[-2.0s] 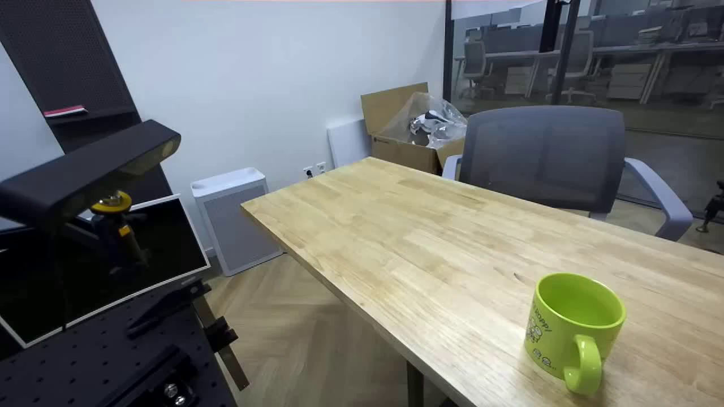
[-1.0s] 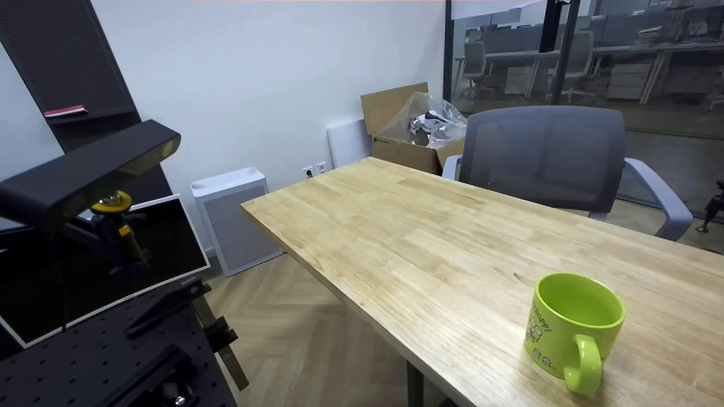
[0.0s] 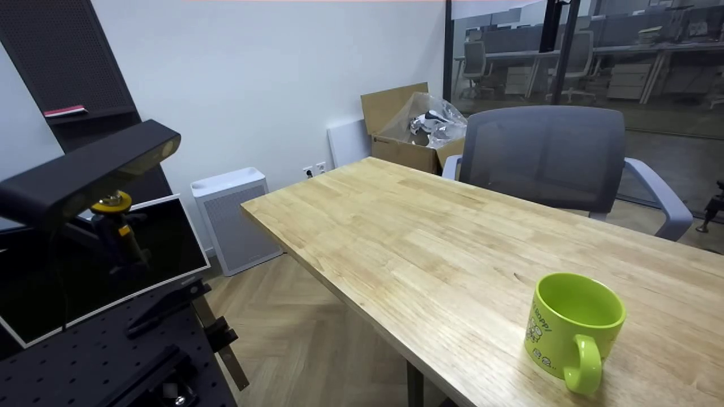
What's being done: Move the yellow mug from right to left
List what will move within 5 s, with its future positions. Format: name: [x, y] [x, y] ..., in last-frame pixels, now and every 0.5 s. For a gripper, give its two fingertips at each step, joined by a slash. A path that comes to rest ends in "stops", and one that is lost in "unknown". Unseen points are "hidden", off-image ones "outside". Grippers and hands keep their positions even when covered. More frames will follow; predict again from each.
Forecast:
black two-finger gripper: outside outside outside [579, 87]/[723, 100] [577, 94]/[723, 107] [578, 96]/[723, 110] [589, 131]/[718, 157] [590, 174]/[704, 209] [571, 198]/[665, 235] [534, 207]/[608, 239] [519, 221]/[586, 256]

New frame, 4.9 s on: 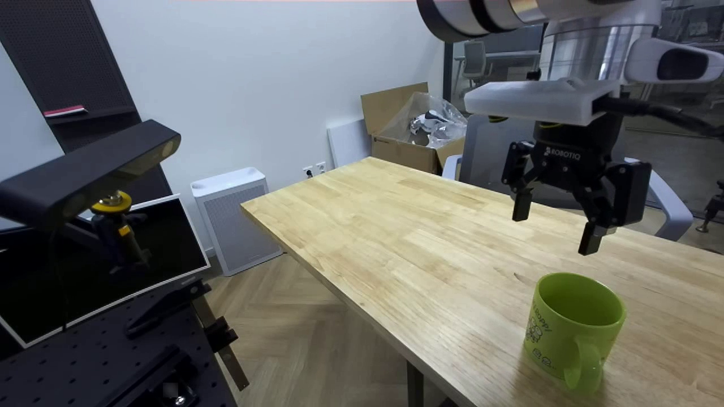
yellow-green mug: [574, 331] [574, 331] [574, 331] [574, 331] [574, 331] [574, 331] [574, 331] [573, 332] [567, 338] [561, 337] [565, 314]
black two-finger gripper: [519, 219]/[587, 253] [517, 232]/[581, 272] [525, 234]/[588, 279] [533, 239]/[596, 287] [537, 248]/[602, 300] [541, 256]/[606, 310] [538, 257]/[603, 311] [526, 270]/[588, 319] [513, 301]/[565, 344] [510, 317]/[543, 344] [523, 299]/[538, 311]

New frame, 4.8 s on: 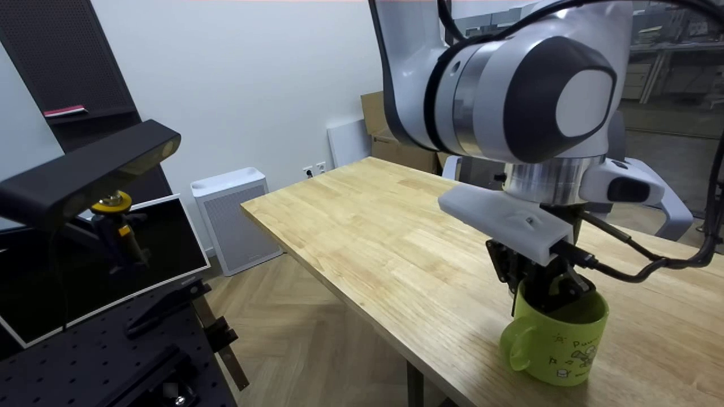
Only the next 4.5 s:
yellow-green mug: [557, 332] [578, 287] [555, 258] [499, 248] [443, 239] [431, 241] [430, 241] [440, 237] [449, 235] [451, 235]
black two-finger gripper: [515, 315]/[529, 328] [535, 274]/[550, 285] [517, 247]/[531, 257] [468, 238]/[480, 246] [418, 228]/[430, 234] [407, 231]/[417, 237] [407, 230]/[430, 240] [419, 217]/[456, 230] [433, 200]/[475, 211] [444, 171]/[489, 181]

